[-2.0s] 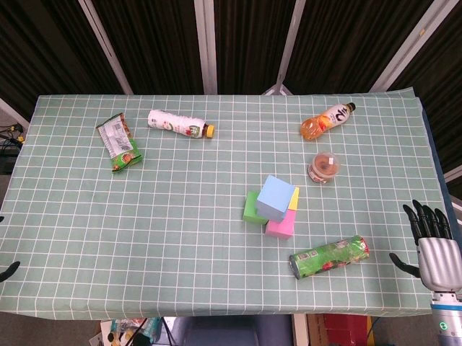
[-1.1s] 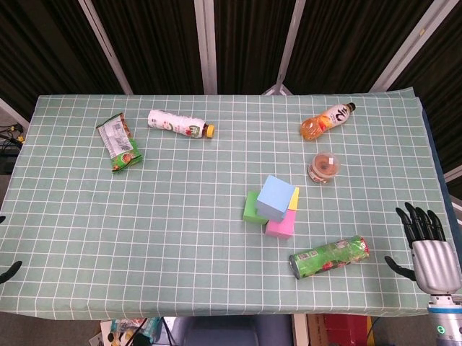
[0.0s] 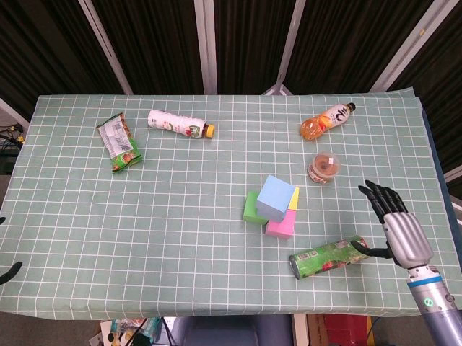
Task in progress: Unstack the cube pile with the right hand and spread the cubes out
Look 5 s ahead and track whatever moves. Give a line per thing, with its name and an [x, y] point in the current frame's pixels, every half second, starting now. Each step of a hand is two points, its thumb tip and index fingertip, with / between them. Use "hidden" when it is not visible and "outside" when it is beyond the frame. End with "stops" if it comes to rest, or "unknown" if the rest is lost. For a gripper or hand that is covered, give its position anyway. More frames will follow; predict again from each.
light blue cube: [275, 196] [275, 196] [275, 196] [275, 196] [276, 195] [276, 187] [261, 168] [241, 168] [237, 176] stops
right robot hand: [352, 242]/[359, 187] [317, 214]/[324, 160] [292, 234]/[287, 180] [273, 225]/[275, 172] [268, 216]/[272, 170] [268, 202]/[273, 168] [253, 182]/[259, 149] [234, 179]/[242, 146] [236, 178]/[245, 137] [265, 189]/[273, 144] [278, 215]/[282, 166]
left robot hand: [21, 263]/[4, 218] [19, 260]/[1, 216] [19, 259]/[0, 215] stops

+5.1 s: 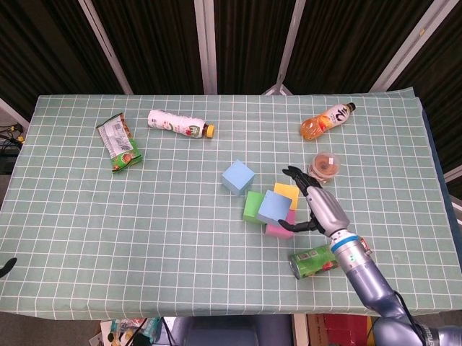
light blue cube: [274, 208] [274, 208] [274, 208] [267, 206] [242, 206] [201, 220] [186, 219] [185, 199] stops
green cube: [256, 208] [256, 208] [257, 208] [257, 209] [258, 209] [258, 209] [258, 209] [258, 209] [257, 210] [257, 212] [269, 205]
yellow cube: [286, 198] [286, 198] [286, 198] [286, 198] [286, 198] [286, 198] [286, 198] [286, 198] [286, 198] [288, 198] [301, 191]
right robot hand: [279, 221]/[283, 171] [265, 234]/[269, 184] [260, 222]/[266, 182] [255, 218]/[257, 189] [230, 219]/[232, 189] [189, 235]/[189, 203] [183, 241]/[181, 206] [207, 229]/[207, 186] [231, 225]/[232, 185] [245, 225]/[248, 186] [261, 217]/[263, 178]

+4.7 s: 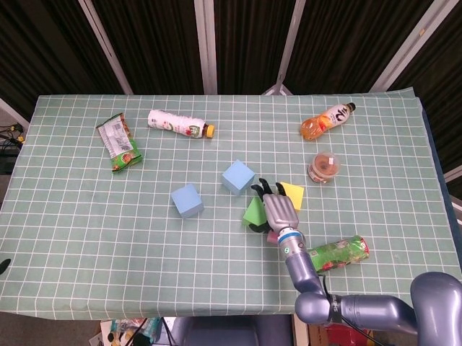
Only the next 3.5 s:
green cube: [258, 213] [277, 199] [288, 189] [272, 192] [252, 210] [251, 233] [245, 244] [245, 244]
yellow cube: [289, 197] [309, 186] [319, 179] [316, 177] stops
pink cube: [282, 229] [289, 227] [294, 226] stops
clear jar with brown contents: [323, 167] [327, 164] [333, 161] [338, 159] stops
right robot hand: [250, 225]/[252, 187] [269, 211]/[271, 173] [279, 202]/[282, 162] [264, 204]/[268, 163] [246, 222]/[248, 179] [246, 247]/[244, 203] [244, 259]/[238, 210] [259, 242]/[257, 188]

